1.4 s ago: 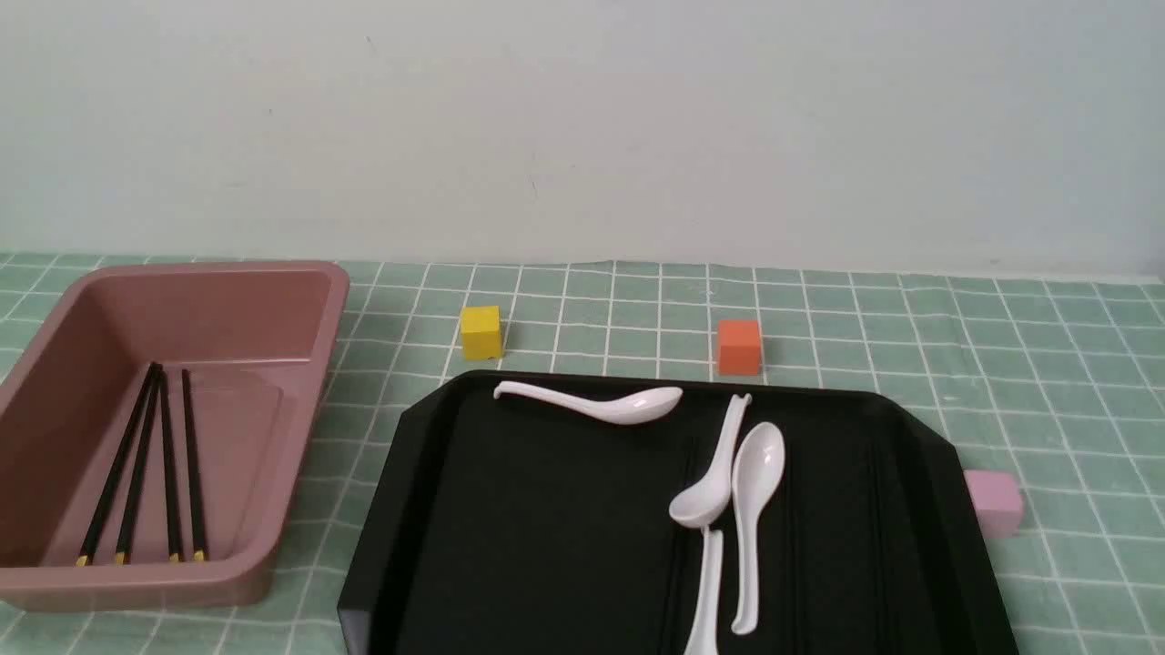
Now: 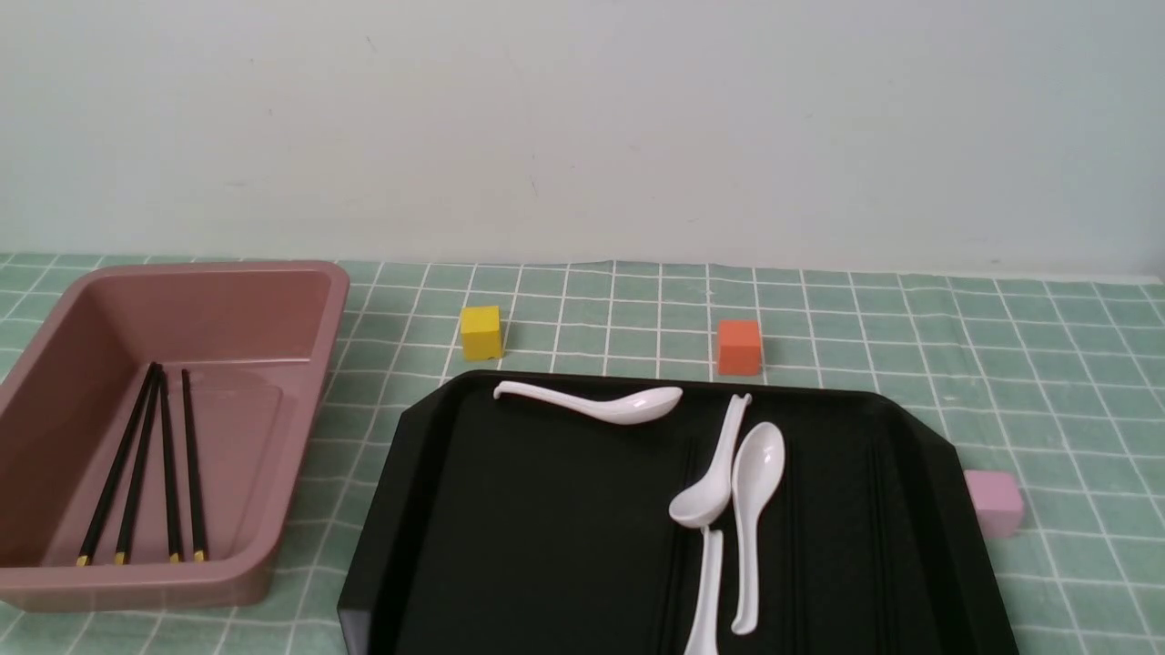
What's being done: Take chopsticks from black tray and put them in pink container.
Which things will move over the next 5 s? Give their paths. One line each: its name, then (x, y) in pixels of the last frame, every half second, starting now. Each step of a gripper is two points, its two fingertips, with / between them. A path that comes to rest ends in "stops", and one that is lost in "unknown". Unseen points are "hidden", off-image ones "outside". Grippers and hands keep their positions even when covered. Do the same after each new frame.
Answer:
black chopstick with gold tip: (673, 555) (673, 555) (673, 555) (673, 555) (673, 555) (673, 555) (673, 555) (673, 555) (661, 546) (570, 481) (421, 428)
black chopstick with gold tip: (686, 555) (686, 555) (686, 555) (686, 555) (686, 555) (686, 555) (686, 555) (686, 555) (674, 546) (583, 480) (433, 427)
robot's left gripper: outside outside outside (188, 624)/(188, 624) (470, 636)/(470, 636) (611, 583)/(660, 585) (648, 570)/(697, 576) (644, 589)/(688, 596) (637, 601)/(655, 603) (589, 579)/(606, 583) (329, 356)/(349, 354)

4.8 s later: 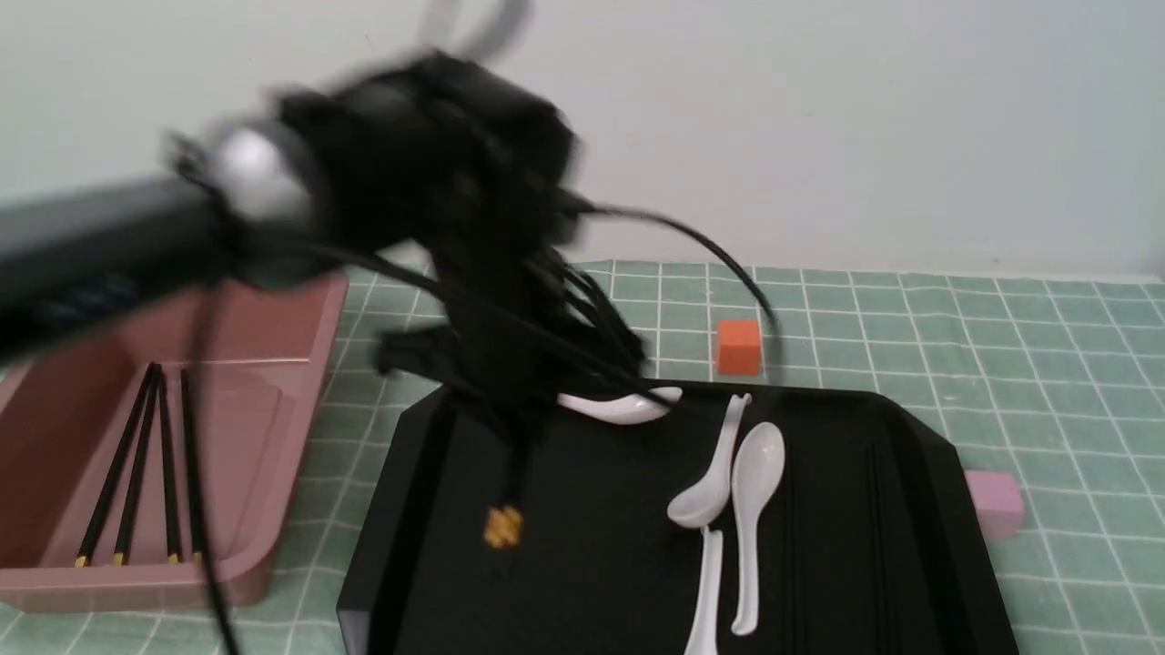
black chopstick with gold tip: (515, 442) (279, 408) (153, 419) (175, 467) stops
black chopstick with gold tip: (528, 440) (290, 406) (172, 409) (212, 446) stops
robot's left gripper: (518, 431)/(537, 431) (142, 354)/(162, 351) (155, 405)/(173, 401) (127, 448)/(169, 437) (108, 450)/(108, 450) (99, 602)/(99, 602) outside outside outside stops

